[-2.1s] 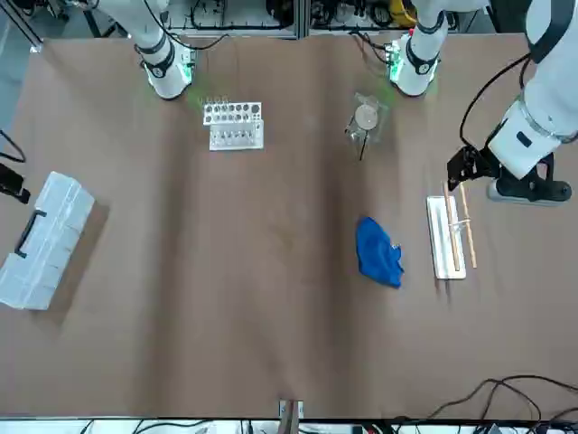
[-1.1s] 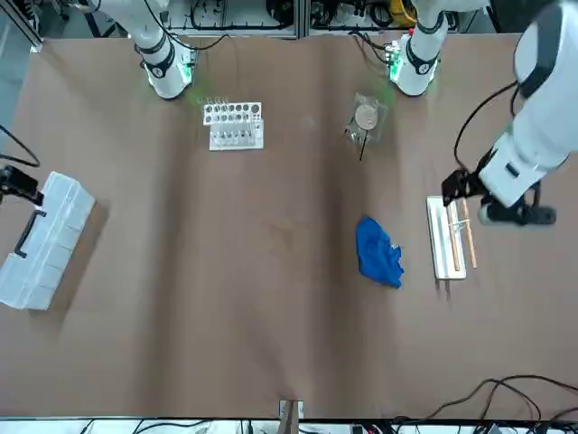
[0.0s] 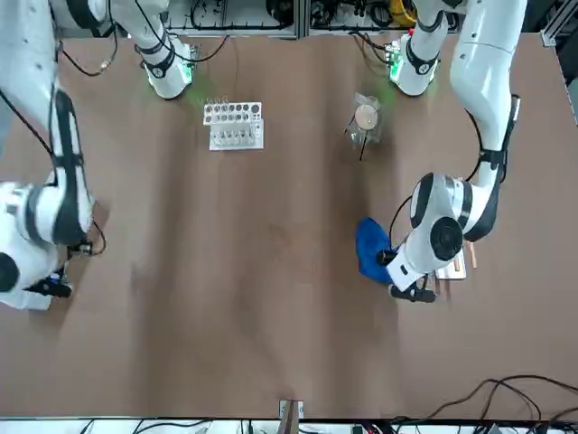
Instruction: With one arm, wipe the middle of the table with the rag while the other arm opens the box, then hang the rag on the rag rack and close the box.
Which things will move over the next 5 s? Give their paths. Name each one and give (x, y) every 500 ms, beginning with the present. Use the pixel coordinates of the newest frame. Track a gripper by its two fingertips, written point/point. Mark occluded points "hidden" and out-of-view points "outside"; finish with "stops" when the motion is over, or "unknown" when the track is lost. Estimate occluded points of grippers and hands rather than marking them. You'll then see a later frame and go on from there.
blue rag: (378, 252) (378, 252) (378, 252) (366, 253) (354, 254) (319, 252) (268, 235) (269, 237) (289, 246) (333, 246) (369, 233)
left gripper: (70, 257)/(43, 257) (60, 262)/(37, 261) (51, 254)/(31, 252) (46, 250)/(29, 247) (42, 246)/(27, 242) (37, 241)/(26, 238) (33, 239)/(23, 236) (22, 232)/(12, 230) (17, 229)/(7, 226) (19, 229)/(7, 226) (25, 230)/(6, 228)
right gripper: (379, 262)/(401, 269) (377, 263)/(395, 270) (374, 265)/(383, 269) (363, 264)/(370, 268) (351, 262)/(358, 266) (317, 256)/(323, 260) (267, 236)/(274, 240) (270, 240)/(276, 244) (293, 249)/(300, 252) (335, 247)/(341, 251) (368, 239)/(374, 242)

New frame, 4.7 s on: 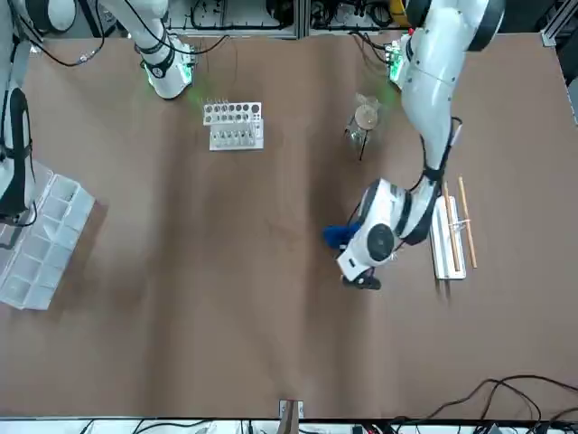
blue rag: (348, 241) (383, 228) (402, 226) (421, 224) (443, 222) (465, 220) (469, 222) (468, 226) stops
left gripper: (20, 229)/(6, 226) (29, 231)/(5, 230) (60, 234)/(25, 233) (65, 234)/(26, 232) (64, 230)/(23, 227) (64, 224)/(22, 221) (60, 221)/(19, 217) (49, 221)/(9, 215) outside outside outside
right gripper: (348, 244)/(354, 248) (381, 235)/(387, 239) (398, 233)/(405, 236) (419, 225)/(425, 229) (443, 218)/(448, 222) (467, 216)/(471, 222) (472, 221)/(475, 227) (468, 227)/(471, 233) (464, 231)/(471, 239) (467, 237)/(488, 251) (479, 218)/(511, 229)

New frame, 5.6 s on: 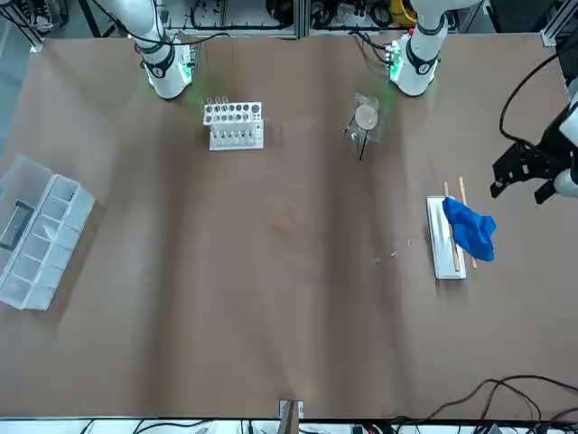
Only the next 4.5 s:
left gripper: outside outside (17, 230)/(10, 234) (25, 244)/(16, 248) (30, 251)/(20, 255) (32, 252)/(22, 256) outside outside outside (53, 200)/(13, 203)
right gripper: (494, 196)/(539, 203) (488, 189)/(532, 193) (485, 185)/(528, 188) (485, 187)/(528, 189) (487, 189)/(529, 191) (488, 191)/(531, 193) stops

